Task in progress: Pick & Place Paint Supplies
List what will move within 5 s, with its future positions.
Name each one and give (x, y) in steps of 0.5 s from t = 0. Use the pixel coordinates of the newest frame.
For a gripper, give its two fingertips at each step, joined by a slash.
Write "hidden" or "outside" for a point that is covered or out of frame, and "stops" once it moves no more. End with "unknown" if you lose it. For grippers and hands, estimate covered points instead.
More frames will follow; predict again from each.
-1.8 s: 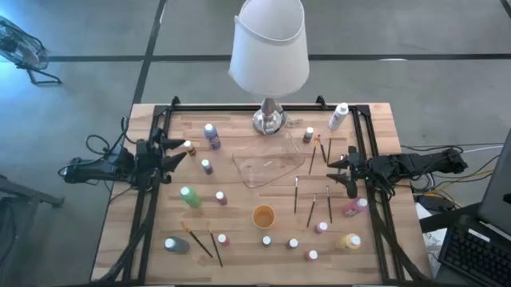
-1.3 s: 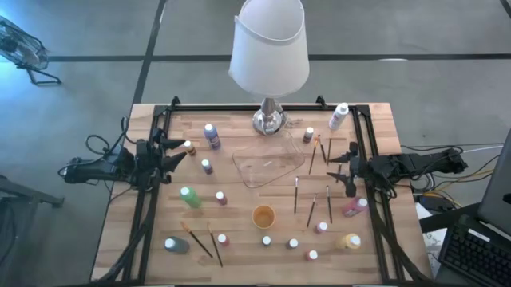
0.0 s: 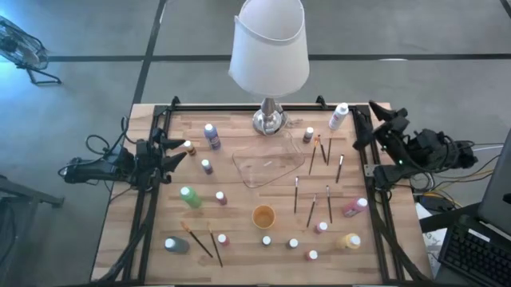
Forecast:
robot's right gripper: (354, 111)/(367, 102) (345, 107)/(364, 98) (330, 120)/(344, 111) (332, 114)/(345, 109) (333, 111)/(348, 106) (333, 107)/(348, 103) (334, 107)/(349, 105) (336, 107)/(348, 105) stops

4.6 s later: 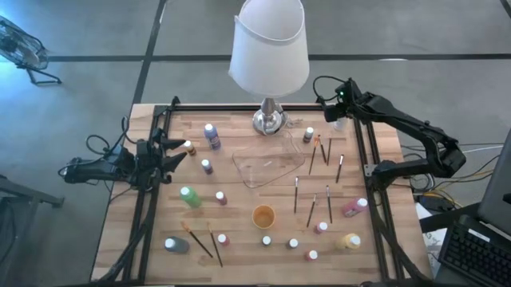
large white paint bottle: (341, 118) (341, 117) (341, 116) (333, 118) (326, 120) (304, 134) (289, 141) (282, 141) stops
robot's right gripper: (339, 107)/(345, 106) (339, 106)/(345, 105) (340, 105)/(345, 104) (340, 105)/(345, 103) (332, 112)/(336, 110) (310, 129)/(312, 125) (291, 132)/(294, 128) (280, 136)/(283, 132) stops

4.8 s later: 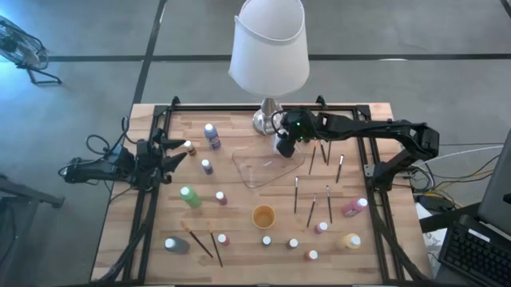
robot's right gripper: (277, 136)/(281, 130) (277, 135)/(283, 126) (303, 139)/(311, 129) (327, 125)/(337, 121) (329, 121)/(339, 120) (329, 125)/(337, 124) (328, 130)/(335, 129) (329, 129)/(334, 129) (328, 129)/(334, 129) (327, 131)/(331, 131) (327, 132)/(333, 133)

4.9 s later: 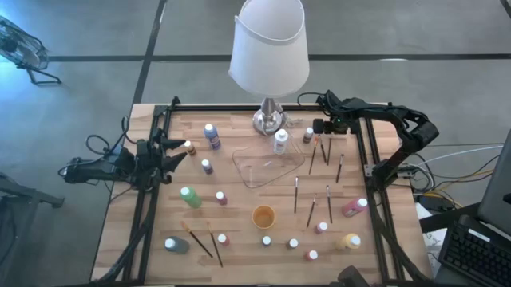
thin dark paintbrush: (329, 149) (329, 149) (329, 149) (332, 150) (335, 146) (337, 134) (336, 130) (319, 146) (293, 171) (271, 196) (263, 207)
robot's right gripper: (327, 132)/(332, 132) (326, 132)/(333, 133) (329, 133)/(331, 133) (330, 134)/(330, 134) (331, 129)/(331, 129) (336, 111)/(336, 111) (336, 108)/(336, 108) (315, 132)/(315, 132) (288, 164)/(288, 164) (268, 191)/(269, 191) (260, 209)/(260, 209)

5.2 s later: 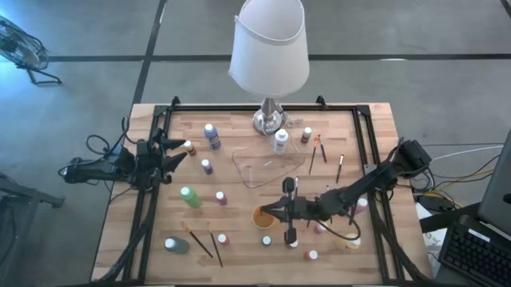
robot's right gripper: (260, 208)/(260, 208) (256, 206)/(256, 206) (259, 205)/(259, 205) (261, 205)/(261, 205) (264, 206)/(264, 206) (263, 206)/(263, 206) (262, 206)/(262, 205) (262, 206)/(262, 204) (268, 204)/(269, 195) (307, 166)/(312, 158) (320, 140)/(327, 136)

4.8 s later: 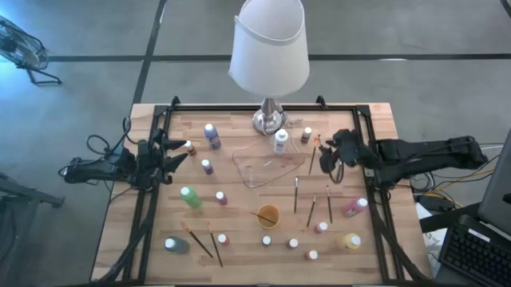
small brown paint bottle: (307, 135) (307, 135) (307, 135) (307, 135) (307, 135) (307, 134) (309, 132) (310, 134) (299, 146) (290, 152) (288, 153)
robot's right gripper: (318, 147)/(324, 142) (319, 133)/(327, 129) (310, 134)/(317, 129) (304, 133)/(313, 128) (303, 134)/(309, 130) (304, 132)/(308, 129) (306, 129)/(310, 126) (312, 128)/(315, 125) (301, 149)/(303, 145) (288, 153)/(291, 149) (287, 152)/(290, 148)

